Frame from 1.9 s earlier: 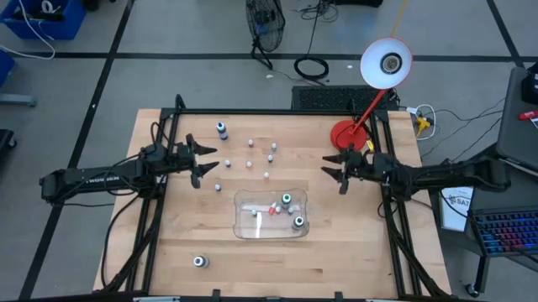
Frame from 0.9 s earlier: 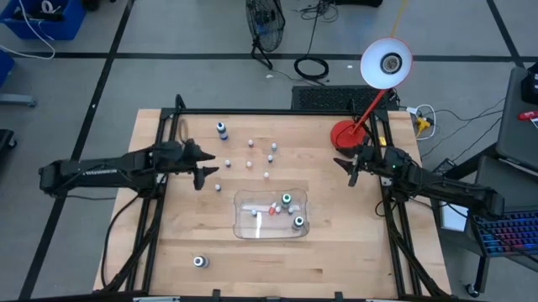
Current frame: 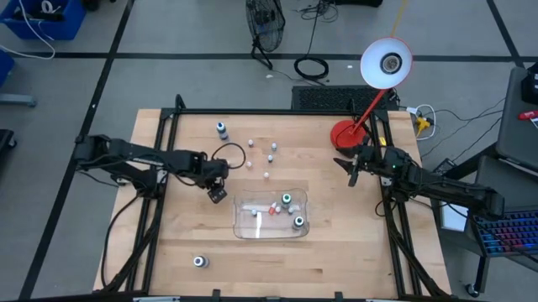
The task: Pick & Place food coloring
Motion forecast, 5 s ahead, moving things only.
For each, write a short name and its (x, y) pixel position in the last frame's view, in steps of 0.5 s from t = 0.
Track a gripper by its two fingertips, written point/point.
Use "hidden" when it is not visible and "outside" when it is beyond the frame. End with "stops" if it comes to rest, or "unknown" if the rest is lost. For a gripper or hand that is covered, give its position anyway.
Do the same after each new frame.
robot's left gripper: (214, 182)/(221, 191) (217, 182)/(222, 191) (218, 184)/(221, 188) (229, 180)/(230, 183) (266, 199)/(265, 203) (285, 223)/(283, 227) (284, 220)/(283, 223) (284, 221)/(282, 230) (287, 216)/(284, 225) (260, 173)/(261, 183) (228, 161)/(232, 169)

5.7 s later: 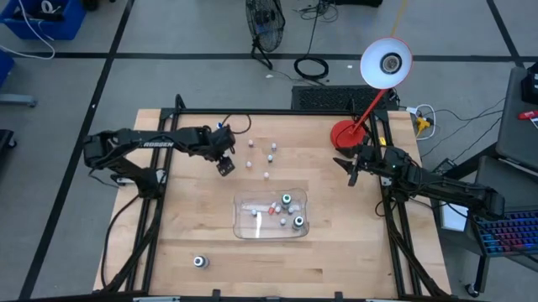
small white-capped food coloring bottle: (282, 221) (282, 221) (282, 221) (282, 221) (282, 221) (282, 221) (282, 221) (282, 221) (282, 221) (287, 226) (291, 229)
robot's left gripper: (222, 151)/(229, 162) (225, 155)/(232, 165) (226, 154)/(233, 164) (228, 158)/(232, 164) (227, 162)/(228, 164) (237, 172)/(238, 175) (259, 200)/(258, 204) (266, 204)/(266, 207) (266, 208)/(266, 211) stops

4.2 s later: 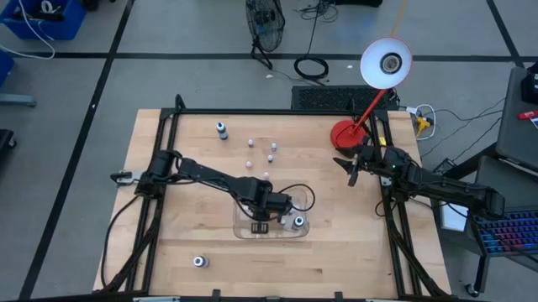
small white-capped food coloring bottle: (282, 221) (291, 229) stops
robot's left gripper: (266, 209)/(266, 212) (266, 213)/(266, 213) (263, 198)/(263, 200) (244, 150)/(248, 159) (245, 153)/(250, 164) (247, 157)/(251, 168) (248, 157)/(252, 168) (248, 158)/(251, 167) (249, 167)/(250, 170) (261, 197)/(261, 200) (268, 212)/(268, 216)

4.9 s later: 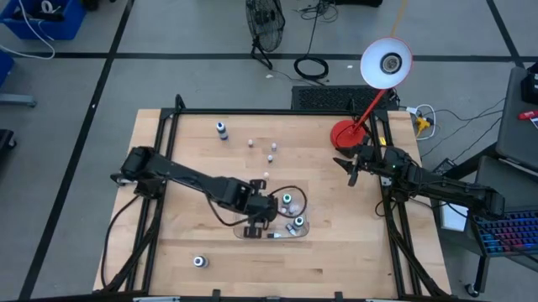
robot's left gripper: (268, 210)/(268, 214) (271, 210)/(271, 214) (272, 213)/(271, 216) (271, 211)/(271, 217) (270, 206)/(269, 218) (255, 157)/(258, 170) (245, 131)/(251, 140) (248, 136)/(253, 145) (250, 138)/(255, 146) stops

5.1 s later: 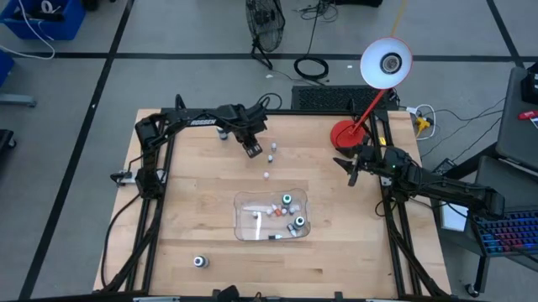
robot's left gripper: (251, 141)/(252, 144) (249, 140)/(253, 145) (249, 141)/(254, 149) (248, 139)/(253, 148) (249, 139)/(253, 148) (251, 144)/(253, 147) (255, 151)/(255, 154) (248, 199)/(248, 203) (263, 221)/(263, 225) (265, 219)/(264, 223) (266, 217)/(266, 226)

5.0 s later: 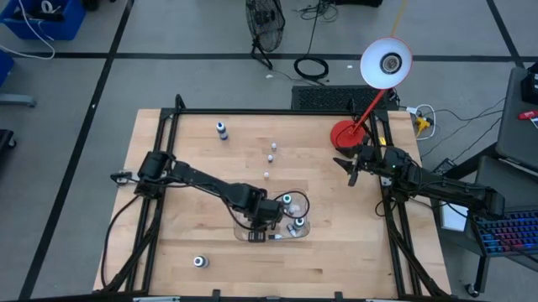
robot's left gripper: (266, 217)/(266, 226) (265, 201)/(265, 211) (264, 149)/(265, 159) (269, 128)/(273, 137) (271, 136)/(275, 145) (272, 140)/(276, 149) (273, 142)/(277, 151) (273, 142)/(277, 151) (275, 145)/(276, 147) (277, 146)/(277, 148) (268, 181)/(267, 184)

